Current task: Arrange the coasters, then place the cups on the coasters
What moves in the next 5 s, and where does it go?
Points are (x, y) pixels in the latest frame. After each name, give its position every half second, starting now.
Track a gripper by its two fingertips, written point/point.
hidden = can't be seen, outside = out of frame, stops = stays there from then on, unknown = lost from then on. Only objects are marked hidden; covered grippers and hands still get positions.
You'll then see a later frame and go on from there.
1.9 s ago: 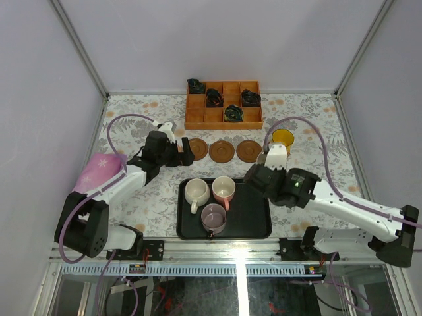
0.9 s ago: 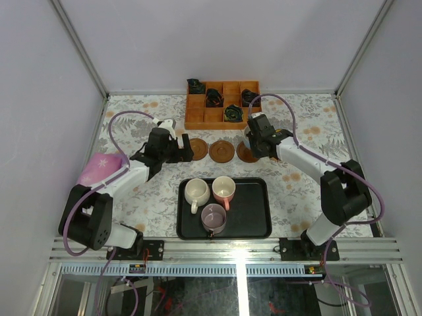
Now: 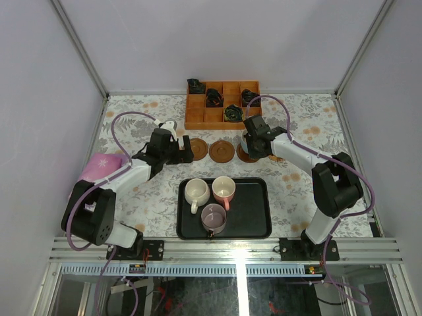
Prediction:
robot's right gripper: (253, 157)/(256, 156) (254, 158)/(256, 157) (252, 158)/(256, 158) (247, 157)/(261, 155) (244, 152)/(266, 150) (235, 172)/(257, 165) (228, 194)/(249, 186) (222, 201)/(243, 193) (225, 202)/(242, 196) (229, 198)/(231, 198) (225, 180)/(228, 179)

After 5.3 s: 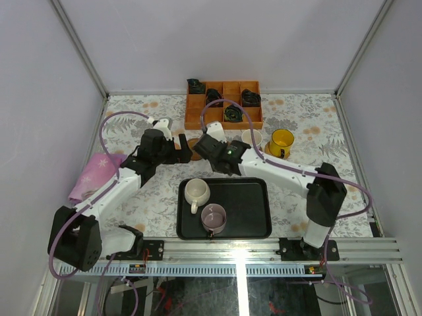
robot's left gripper: (171, 153)/(191, 152) (169, 155)/(190, 155) (170, 157)/(191, 157) (170, 158)/(191, 157) (170, 158)/(191, 157) (170, 158)/(191, 158) (170, 158)/(191, 158) (170, 158)/(191, 158) (170, 159)/(191, 158) (170, 159)/(191, 158) (178, 172)/(198, 173)
robot's right gripper: (221, 162)/(223, 161) (227, 157)/(230, 157) (223, 160)/(225, 159) (225, 158)/(228, 157) (224, 157)/(226, 157) (221, 156)/(225, 155) (222, 156)/(226, 155) (222, 156)/(227, 156) (218, 158)/(234, 156) (217, 177)/(240, 170) (240, 169)/(265, 166)

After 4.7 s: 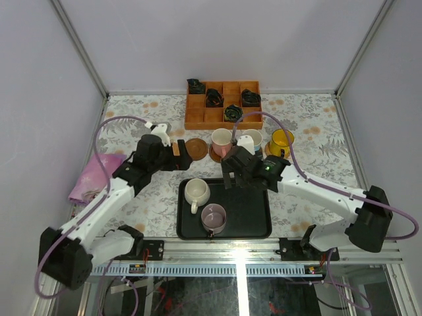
purple mug: (214, 219) (214, 219) (214, 219) (214, 219) (216, 219) (219, 219) (221, 194) (200, 160) (186, 138) (190, 141) (193, 140)
robot's left gripper: (171, 159)/(192, 159) (184, 191)/(203, 192) (193, 223)/(214, 231) (198, 225)/(218, 233) (206, 231)/(218, 236) (212, 234)/(215, 235) (214, 210)/(216, 211) (185, 158)/(188, 158) (184, 152)/(186, 152) (187, 152)/(190, 152) (191, 151)/(193, 151)
robot's right gripper: (228, 180)/(251, 175) (250, 160)/(275, 160) (251, 158)/(276, 158) (249, 160)/(274, 159) (247, 164)/(272, 162) (247, 167)/(271, 165) (252, 160)/(277, 159) (252, 149)/(277, 148) (256, 143)/(280, 143) (255, 139)/(279, 139) (254, 138)/(278, 139)

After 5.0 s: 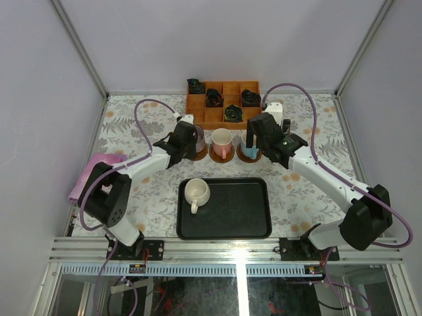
robot's left gripper: (191, 150)/(193, 150) (190, 153)/(193, 153) (190, 154)/(192, 154) (190, 153)/(194, 153) (189, 153)/(195, 153) (181, 150)/(198, 150) (172, 167)/(194, 167) (184, 197)/(205, 201) (182, 206)/(201, 209) (194, 208)/(198, 209) (194, 207)/(196, 207)
robot's right gripper: (254, 138)/(278, 139) (253, 139)/(276, 140) (252, 139)/(275, 140) (251, 140)/(274, 141) (251, 140)/(274, 141) (251, 140)/(274, 141) (249, 141)/(273, 142) (248, 140)/(272, 141) (249, 141)/(272, 142) stops

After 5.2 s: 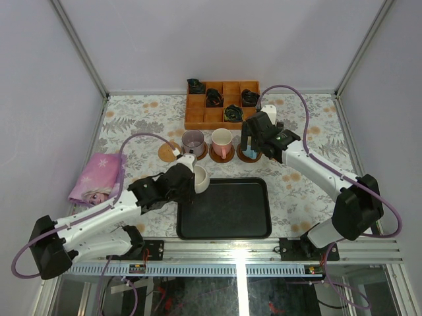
cream mug: (196, 180) (179, 152) (154, 134) (163, 144) (164, 145) (166, 144) stops
robot's left gripper: (193, 194)/(195, 195) (181, 166)/(184, 166) (156, 148)/(159, 148) (163, 156)/(165, 156) (164, 157)/(166, 157) (166, 156)/(168, 155) (166, 157)/(169, 157) (167, 157)/(169, 157) (164, 151)/(172, 150) (162, 151)/(170, 150) (161, 153)/(170, 152)

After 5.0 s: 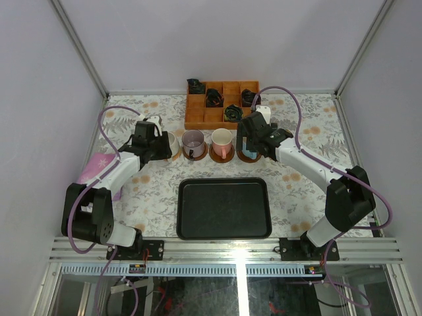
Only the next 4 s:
robot's left gripper: (161, 153)/(170, 152) (158, 157)/(168, 156) (156, 158)/(166, 157) (154, 158)/(166, 157) (152, 158)/(165, 157) (140, 146)/(163, 143) (110, 150)/(133, 140) (108, 163)/(130, 150) (107, 162)/(128, 149)
robot's right gripper: (242, 144)/(265, 145) (242, 144)/(265, 145) (242, 144)/(265, 145) (242, 144)/(265, 145) (243, 145)/(265, 145) (265, 131)/(289, 135) (316, 132)/(338, 146) (319, 134)/(341, 148) (316, 135)/(337, 148)

